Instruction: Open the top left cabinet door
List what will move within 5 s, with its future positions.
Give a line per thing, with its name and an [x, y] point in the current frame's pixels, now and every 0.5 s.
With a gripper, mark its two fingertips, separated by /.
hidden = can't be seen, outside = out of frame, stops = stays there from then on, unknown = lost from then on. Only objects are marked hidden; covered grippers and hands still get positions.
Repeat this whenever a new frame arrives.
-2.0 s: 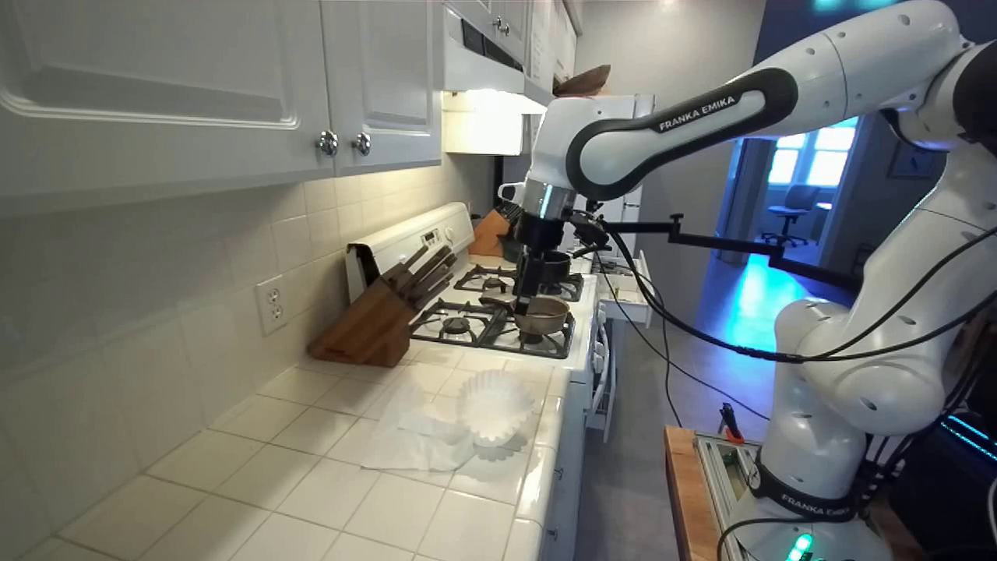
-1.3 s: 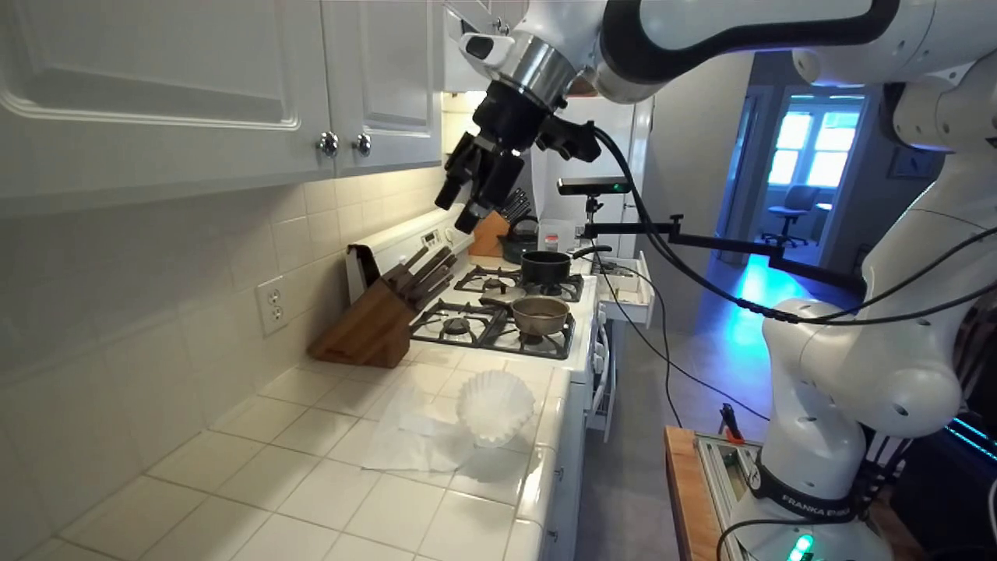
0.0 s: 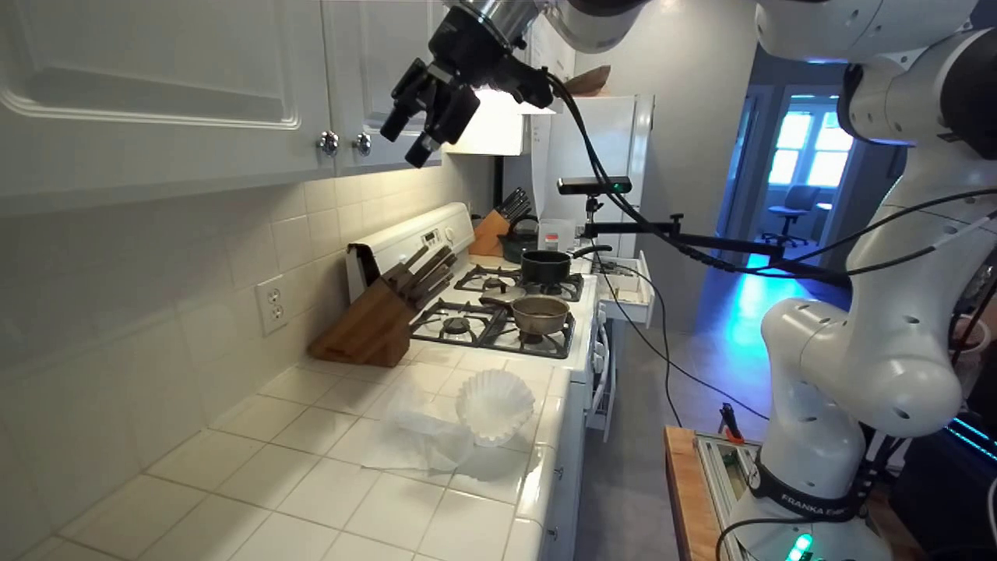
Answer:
white cabinet door with silver knob: [162, 94] [162, 94] [162, 94] [162, 94] [164, 94] [167, 94] [182, 98] [201, 102] [226, 104] [249, 107] [268, 109]
gripper: [386, 138]/[409, 164] [350, 141]/[368, 161] [333, 141]/[350, 159] [332, 148]/[344, 160] [335, 148]/[340, 153] [342, 148]/[348, 153] [370, 150]/[375, 154] [404, 152]/[409, 157] [451, 155]/[455, 160] [488, 158]/[493, 164] [517, 160]/[548, 197]

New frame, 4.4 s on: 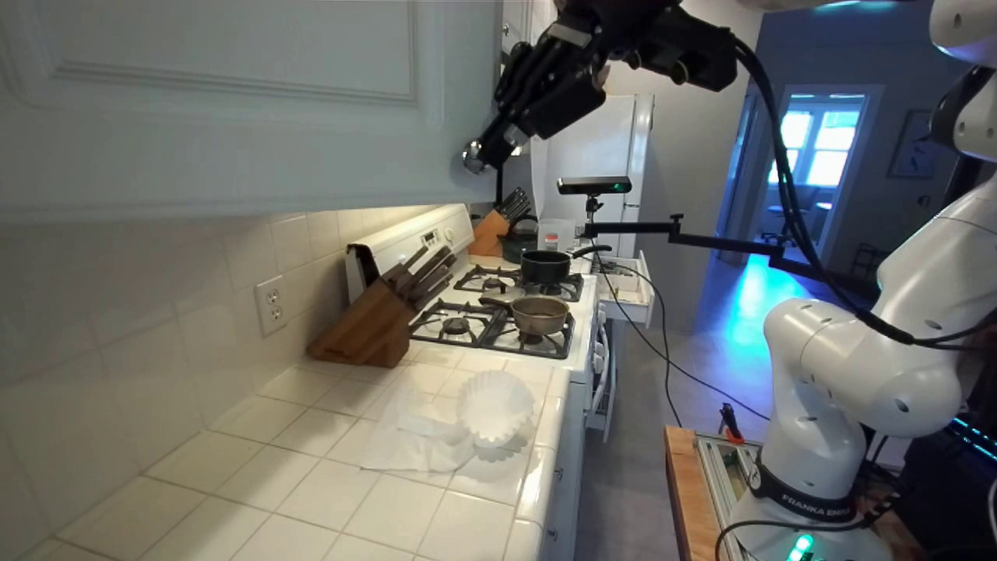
white cabinet door with silver knob: [245, 106] [265, 109] [276, 111] [285, 112] [290, 114] [295, 115] [299, 117] [304, 118] [307, 118] stops
gripper: [481, 158]/[485, 163] [512, 160]/[536, 188] [533, 161]/[599, 234] [551, 160]/[637, 253] [558, 159]/[648, 259] [564, 96]/[647, 199] outside outside outside outside outside

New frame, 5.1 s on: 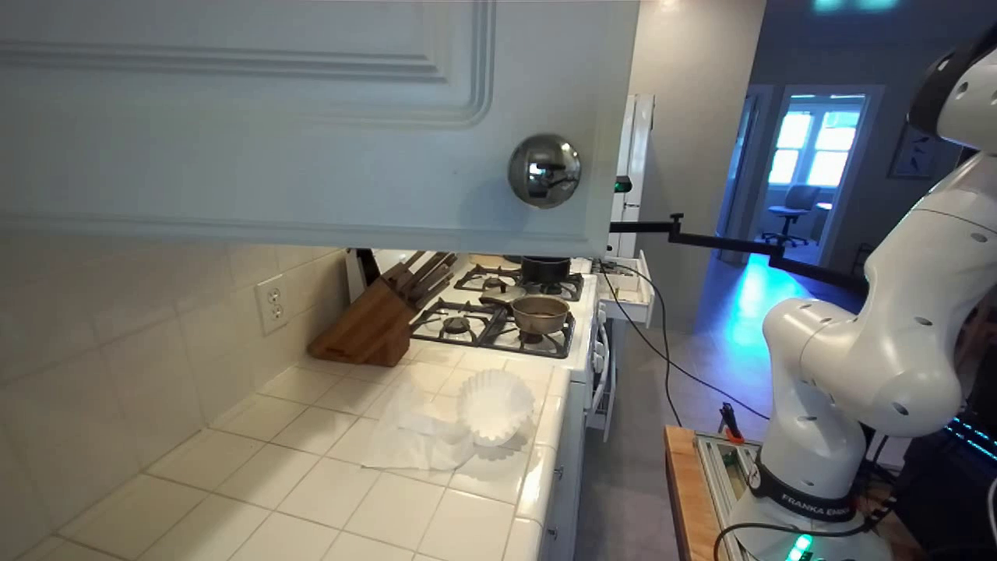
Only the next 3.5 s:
white cabinet door with silver knob: [315, 122] [315, 122] [330, 128] [338, 136] [345, 144] [351, 159] stops

